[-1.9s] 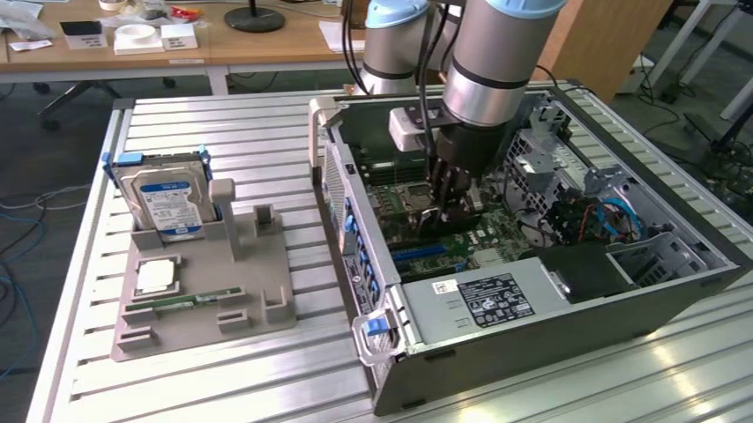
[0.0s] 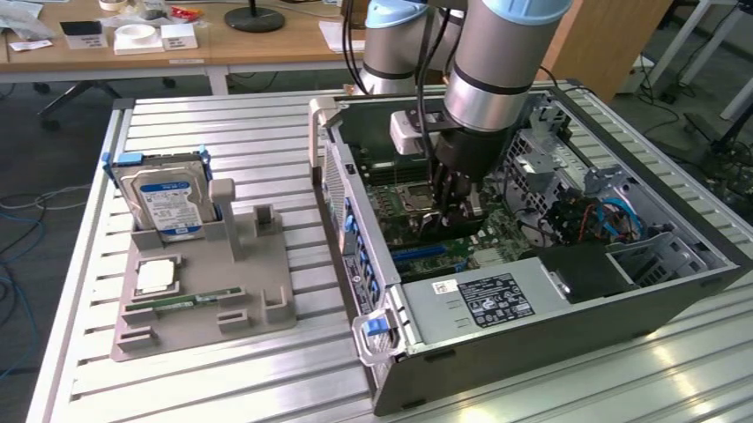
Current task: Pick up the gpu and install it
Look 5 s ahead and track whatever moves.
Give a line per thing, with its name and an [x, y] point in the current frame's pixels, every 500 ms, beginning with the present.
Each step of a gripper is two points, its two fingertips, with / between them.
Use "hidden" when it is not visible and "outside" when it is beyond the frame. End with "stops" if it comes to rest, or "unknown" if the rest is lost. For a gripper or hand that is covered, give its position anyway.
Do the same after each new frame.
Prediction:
black graphics card: [451, 226] [449, 227] [448, 228] [447, 230] [446, 231] [445, 232] [444, 234] stops
robot gripper: [444, 226]/[441, 219] [442, 227]/[440, 220] [441, 228]/[439, 221] [440, 230]/[438, 223] [439, 231]/[437, 224] [438, 232]/[436, 225] [437, 234]/[435, 227] stops

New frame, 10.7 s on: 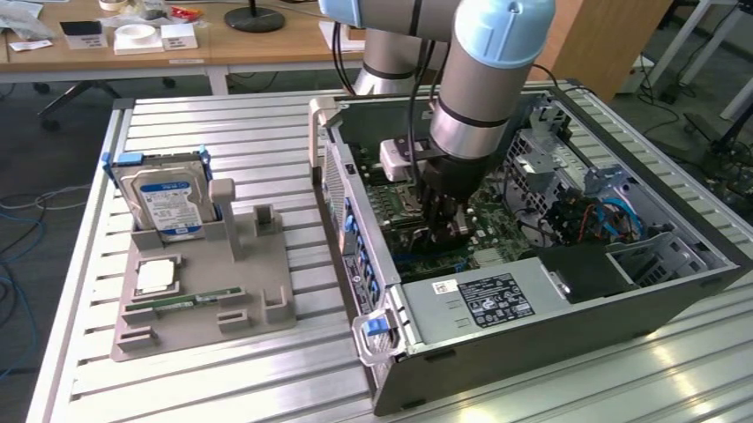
robot gripper: [433, 242]/[431, 235] [431, 242]/[429, 235] [431, 242]/[428, 235] [431, 242]/[428, 235] [432, 244]/[427, 232] [434, 246]/[426, 229] [435, 249]/[425, 226] [437, 250]/[424, 223] [437, 247]/[424, 220] stops

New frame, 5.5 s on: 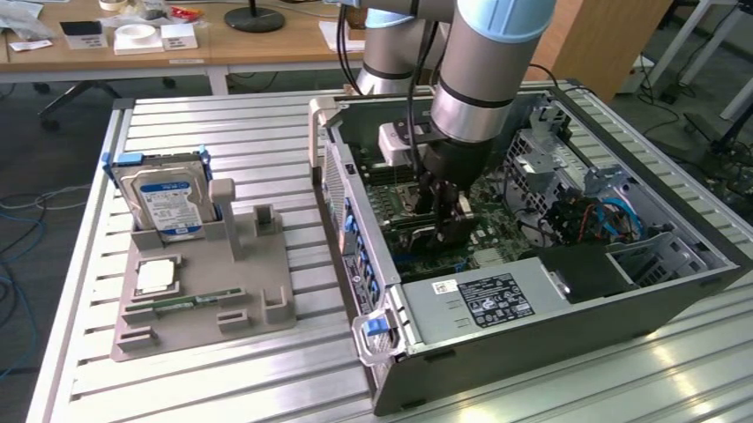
robot gripper: [439, 240]/[426, 211] [439, 239]/[426, 211] [439, 239]/[426, 210] [439, 239]/[426, 210] [440, 237]/[427, 208] [441, 235]/[427, 207] [441, 235]/[427, 207] [443, 234]/[428, 206] [444, 231]/[430, 204] [446, 228]/[431, 200] [447, 225]/[432, 197]

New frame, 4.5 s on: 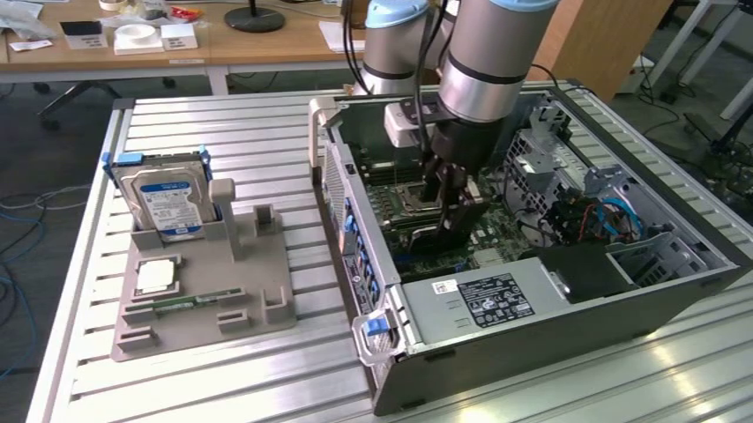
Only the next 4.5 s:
robot gripper: [446, 228]/[431, 200] [447, 225]/[432, 197] [448, 223]/[433, 195] [449, 222]/[433, 193] [449, 220]/[433, 192] [449, 219]/[433, 191] [450, 217]/[434, 189] [451, 215]/[434, 187] stops

